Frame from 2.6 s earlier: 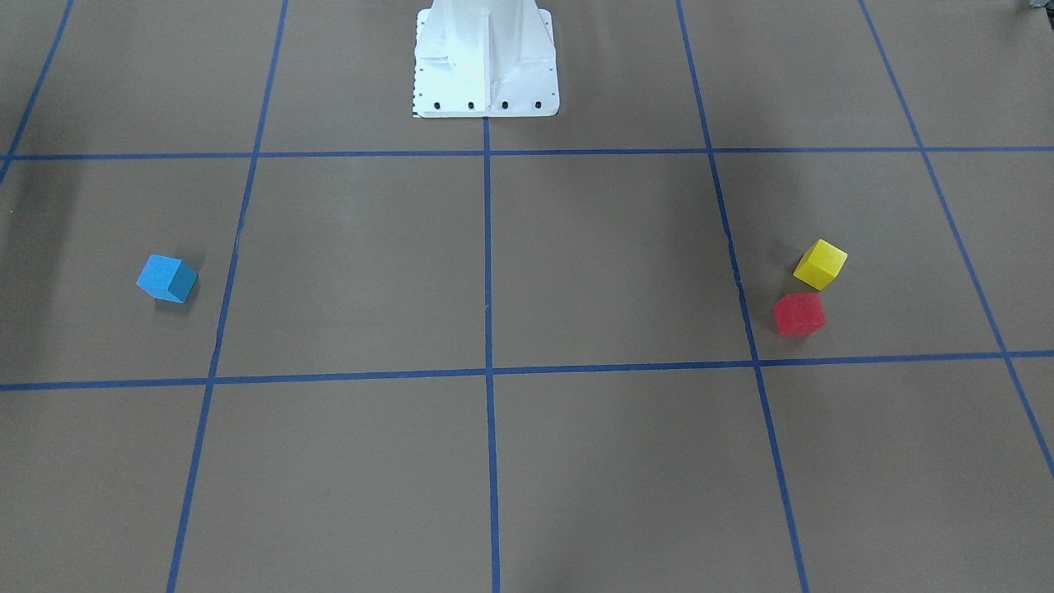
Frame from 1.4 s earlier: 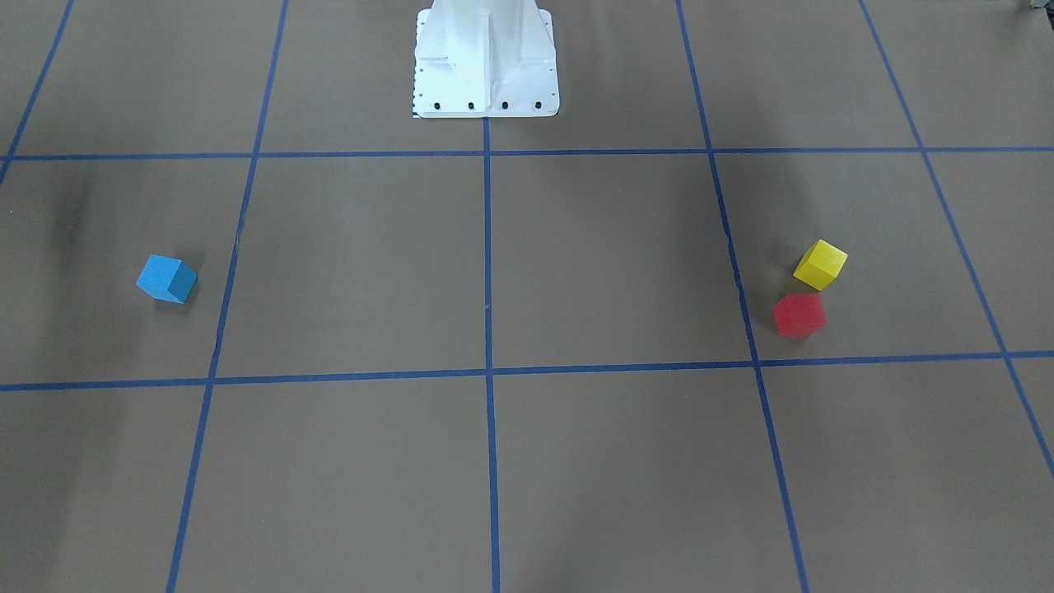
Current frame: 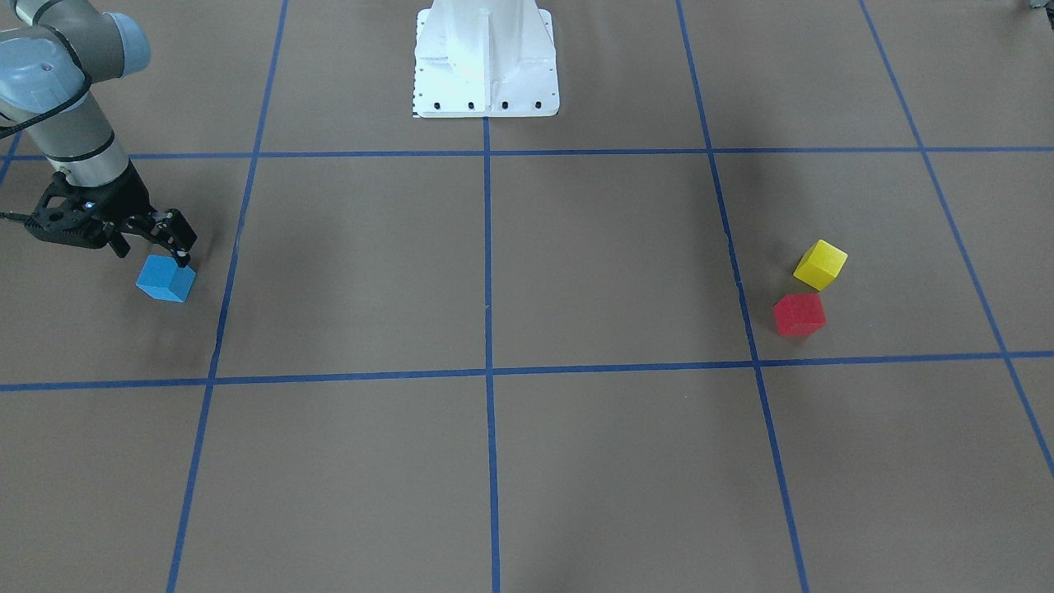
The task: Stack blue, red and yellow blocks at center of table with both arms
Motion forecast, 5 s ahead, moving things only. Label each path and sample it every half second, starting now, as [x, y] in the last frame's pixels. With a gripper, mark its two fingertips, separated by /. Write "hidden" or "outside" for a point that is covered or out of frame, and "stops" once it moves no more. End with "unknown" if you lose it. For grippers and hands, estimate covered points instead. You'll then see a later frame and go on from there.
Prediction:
blue block: [166, 278] [171, 281] [183, 284] [288, 295] [383, 304] [429, 296] [475, 289] [489, 285] stops
robot's left gripper: outside outside outside outside outside outside outside outside outside/[1021, 242] [911, 294]/[850, 285] [846, 312]/[789, 307]
robot's right gripper: [187, 267]/[131, 258] [209, 276]/[170, 271] [199, 284]/[166, 279] [273, 304]/[237, 300] [415, 297]/[379, 298] [490, 283]/[457, 285] [506, 279]/[473, 281] [521, 284]/[461, 287] [386, 343]/[312, 347] [90, 376]/[1, 401] outside

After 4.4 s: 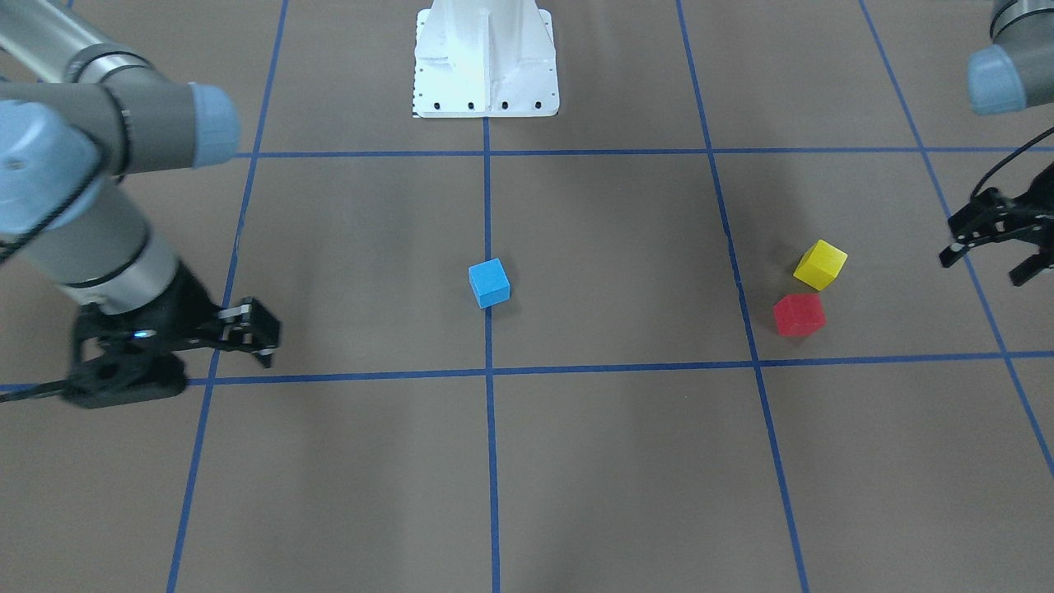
red block: [799, 315] [799, 315] [799, 315] [741, 303] [669, 289] [588, 277] [510, 271] [496, 267] stops
robot's left gripper: [946, 290]/[883, 277] [851, 308]/[794, 303] [829, 317]/[774, 312] [796, 309]/[764, 305] [736, 292]/[700, 290] [592, 271]/[557, 278] [525, 261]/[493, 274] [509, 259]/[477, 271] stops
robot's right gripper: [154, 377]/[68, 397] outside outside outside outside outside outside outside outside stops

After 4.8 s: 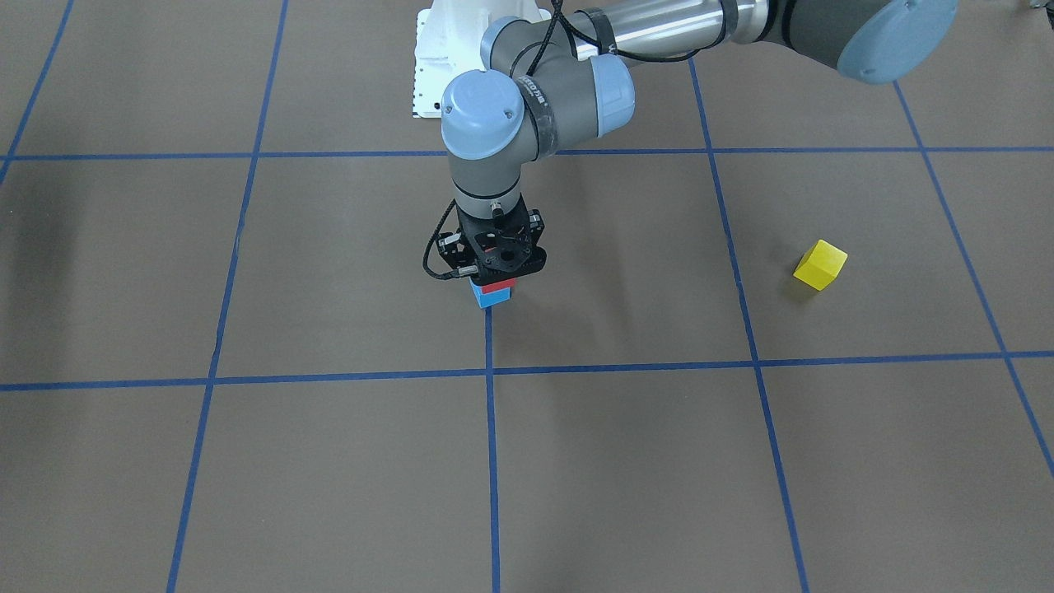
robot's left gripper: [509, 264]/[476, 272] [507, 262]/[474, 270] [510, 255]/[463, 266] [586, 249]/[523, 252] [775, 259]/[711, 241] [851, 262]/[795, 233] [860, 286]/[810, 256] [860, 288]/[810, 258] [855, 287]/[807, 259] [843, 281]/[798, 254] [845, 281]/[802, 256]

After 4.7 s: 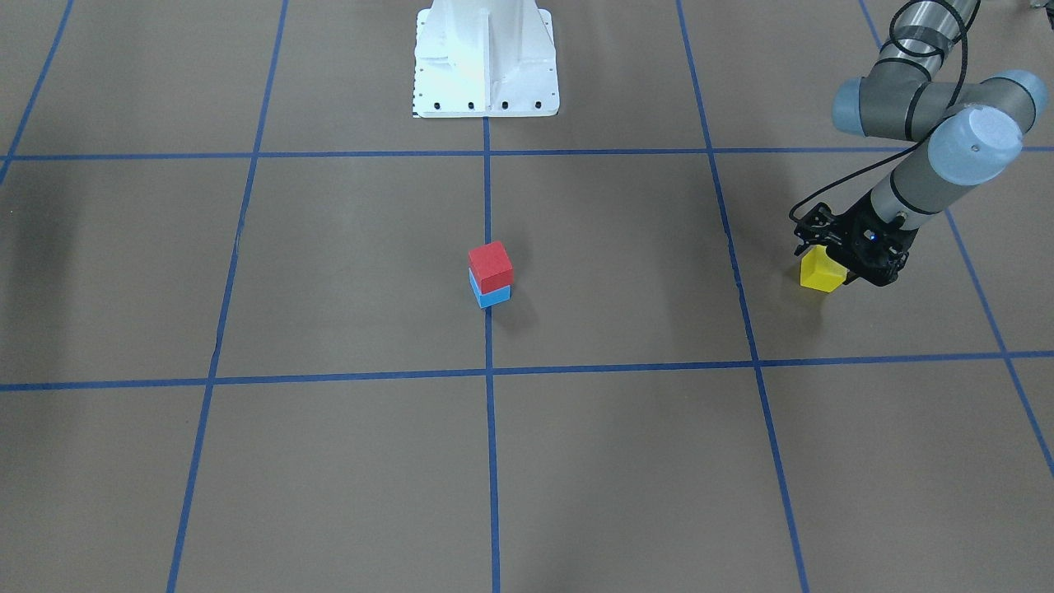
yellow block: [825, 269] [794, 272] [762, 275] [692, 269] [586, 255] [487, 242] stops
robot's left gripper: [843, 281]/[798, 253] [842, 280]/[800, 256] [795, 276]/[765, 263] [693, 271]/[659, 271] [545, 224]/[512, 237] [504, 233]/[471, 248] [510, 238]/[477, 251] [507, 239]/[474, 251] [505, 247]/[471, 258] [510, 247]/[471, 260] [527, 236]/[466, 251]

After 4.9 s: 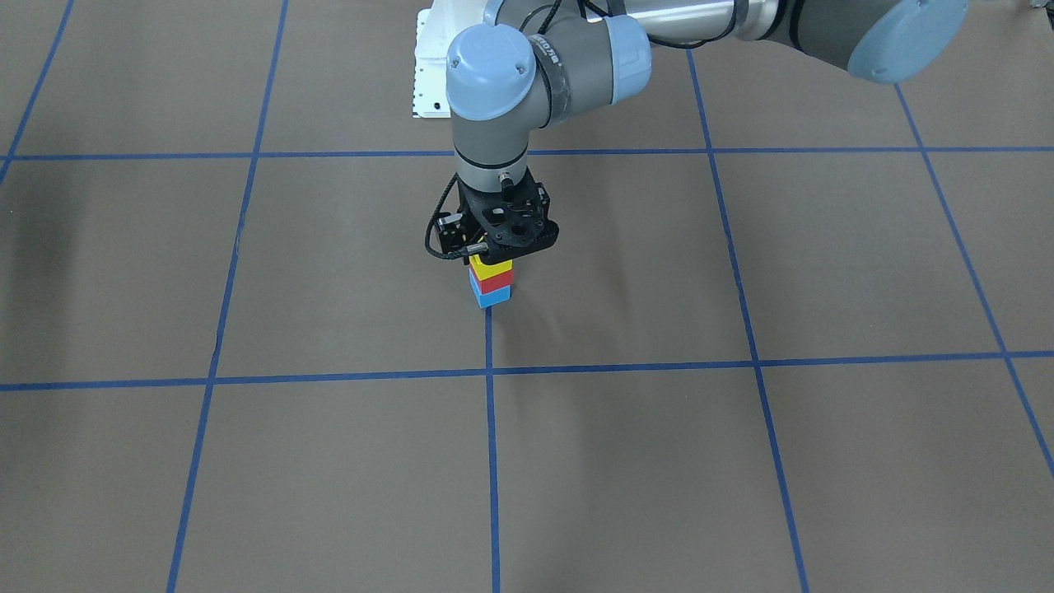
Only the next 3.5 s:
robot's left gripper: [524, 239]/[465, 254] [637, 207]/[570, 208] [849, 198]/[777, 185] outside/[991, 173] outside outside stops

